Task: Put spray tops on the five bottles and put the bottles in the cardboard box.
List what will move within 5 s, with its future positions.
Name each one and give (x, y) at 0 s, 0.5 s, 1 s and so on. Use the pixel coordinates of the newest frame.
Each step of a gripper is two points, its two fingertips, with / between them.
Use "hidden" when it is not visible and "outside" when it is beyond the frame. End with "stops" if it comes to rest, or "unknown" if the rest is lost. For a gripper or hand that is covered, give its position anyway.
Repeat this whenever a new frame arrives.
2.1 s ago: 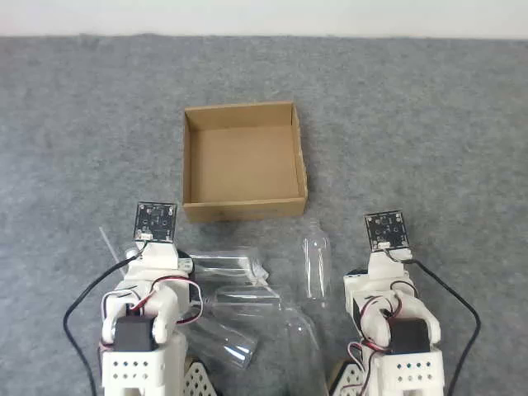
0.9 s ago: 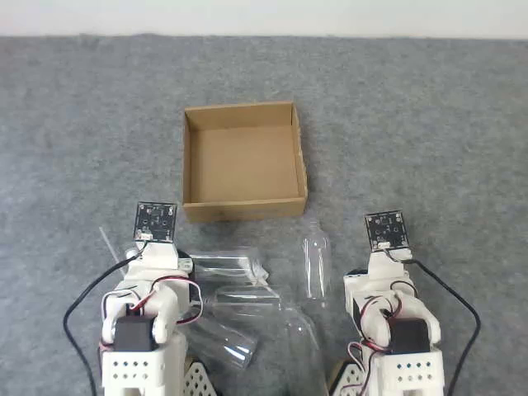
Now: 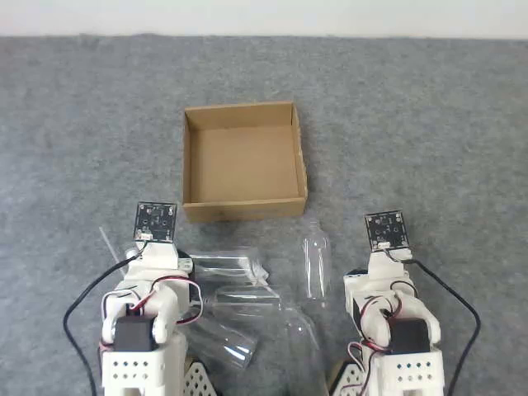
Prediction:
left gripper: (162, 266)/(168, 266) (162, 266)/(168, 266) (162, 266)/(168, 266) (162, 266)/(168, 266) (159, 263)/(166, 263) (146, 246)/(152, 246) (129, 233)/(136, 233) stops
right gripper: (362, 278)/(369, 276) (362, 278)/(369, 276) (362, 278)/(369, 276) (362, 276)/(369, 274) (364, 266)/(371, 264) (364, 257)/(371, 255) (362, 242)/(369, 239) (361, 213)/(368, 210) (335, 218)/(349, 211) (316, 227)/(336, 218) (308, 238)/(329, 229)

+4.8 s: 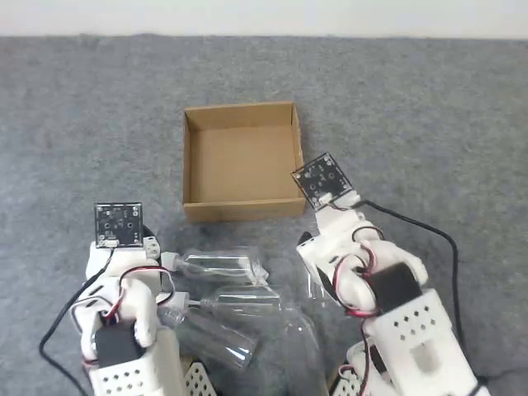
clear plastic bottle: (316, 264) (316, 264) (316, 264) (316, 264) (316, 264) (319, 264) (329, 263) (339, 261) (341, 259) (344, 257) (344, 256)
right gripper: (309, 236)/(329, 227) (308, 241)/(329, 232) (306, 252)/(328, 243) (304, 262)/(326, 253) (302, 261)/(326, 253) (302, 263)/(328, 255) (311, 264)/(337, 256) (320, 261)/(348, 254) (323, 256)/(351, 249) (326, 251)/(354, 244) (328, 249)/(355, 243)

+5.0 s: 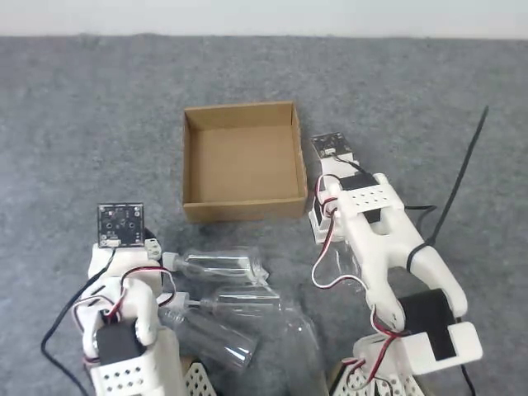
clear plastic bottle: (344, 256) (344, 256) (344, 253) (343, 245) (339, 235) (336, 225) (332, 218) (332, 219) (332, 222) stops
left gripper: (131, 238)/(138, 238) (131, 238)/(138, 238) (131, 238)/(138, 238) (131, 238)/(138, 238) (131, 238)/(139, 238) (132, 238)/(140, 238) (132, 238)/(145, 238) (133, 238)/(150, 237) (124, 226)/(143, 224) (116, 218)/(135, 215) (111, 220)/(131, 217)
right gripper: (328, 249)/(355, 243) (329, 252)/(355, 245) (329, 250)/(355, 243) (328, 245)/(355, 238) (324, 238)/(353, 229) (321, 229)/(349, 220) (318, 225)/(346, 214) (318, 227)/(346, 216) (317, 230)/(346, 219) stops

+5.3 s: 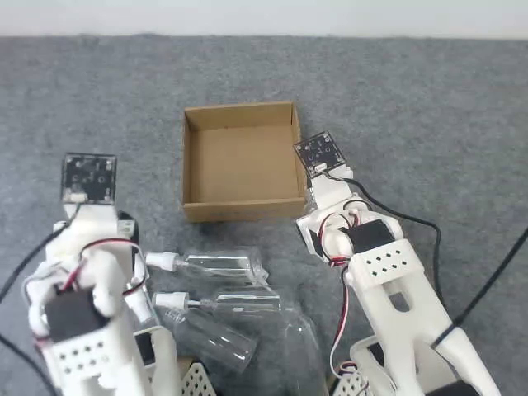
white spray top with tube: (186, 264) (186, 264) (186, 264) (186, 264) (187, 264) (189, 264) (192, 264) (195, 264) (200, 265) stops
clear plastic bottle: (218, 264) (218, 264) (218, 264) (218, 264) (218, 264) (220, 263) (222, 262) (224, 261) (228, 260) stops
left gripper: (110, 229)/(130, 227) (114, 252)/(133, 248) (109, 259)/(128, 253) (109, 261)/(128, 253) (115, 264)/(134, 256) (119, 265)/(138, 257) (124, 266)/(143, 259) (128, 267)/(147, 260) (132, 268)/(152, 261) (136, 266)/(154, 261) (134, 263)/(150, 258)

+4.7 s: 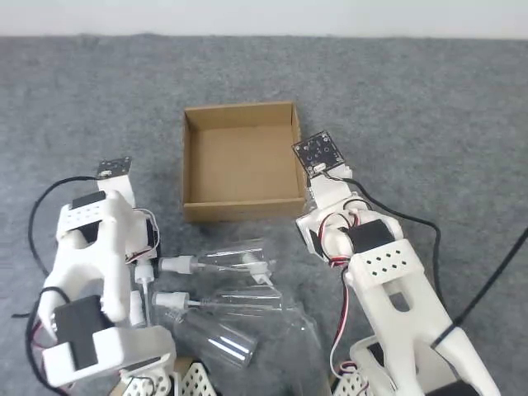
white spray top with tube: (146, 289) (143, 286) (142, 276) (142, 276) (134, 267) (133, 267) (131, 264) (124, 258) (117, 248) (111, 230) (107, 208)
left gripper: (137, 265)/(153, 260) (133, 262)/(148, 257) (133, 252)/(148, 247) (133, 250)/(148, 247) (121, 240)/(137, 236) (121, 240)/(137, 236) (118, 237)/(134, 233) (107, 230)/(124, 225) (95, 219)/(113, 212) (85, 197)/(103, 187) (72, 174)/(91, 162)

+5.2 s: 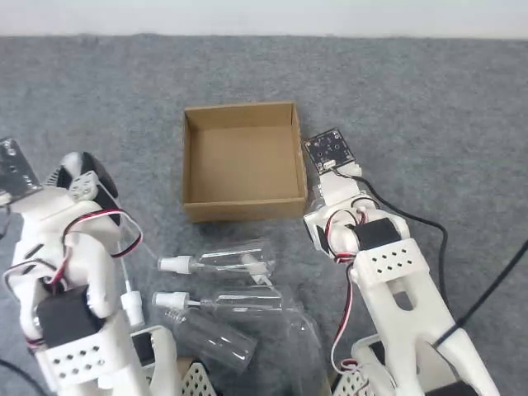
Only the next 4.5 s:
clear plastic bottle: (334, 222) (334, 222) (335, 221) (335, 221) (335, 221) (335, 221) (332, 209) (330, 202) (319, 209) (301, 220)
white spray top with tube: (106, 200) (97, 181) (84, 165) (91, 157) (103, 148) (134, 134) (136, 135) (134, 143) (129, 156) (131, 170)
left gripper: (66, 167)/(85, 153) (49, 152)/(68, 135) (26, 142)/(47, 120) (32, 136)/(53, 114) (43, 127)/(64, 104) (76, 109)/(100, 87) (78, 110)/(102, 88) (74, 121)/(99, 98) (64, 144)/(90, 117) (66, 165)/(93, 138)
right gripper: (318, 229)/(347, 219) (318, 229)/(347, 219) (318, 227)/(347, 216) (316, 222)/(346, 211) (314, 218)/(345, 207) (314, 218)/(345, 207) (311, 200)/(343, 191) (307, 191)/(340, 182) (293, 200)/(327, 188) (274, 216)/(305, 200)

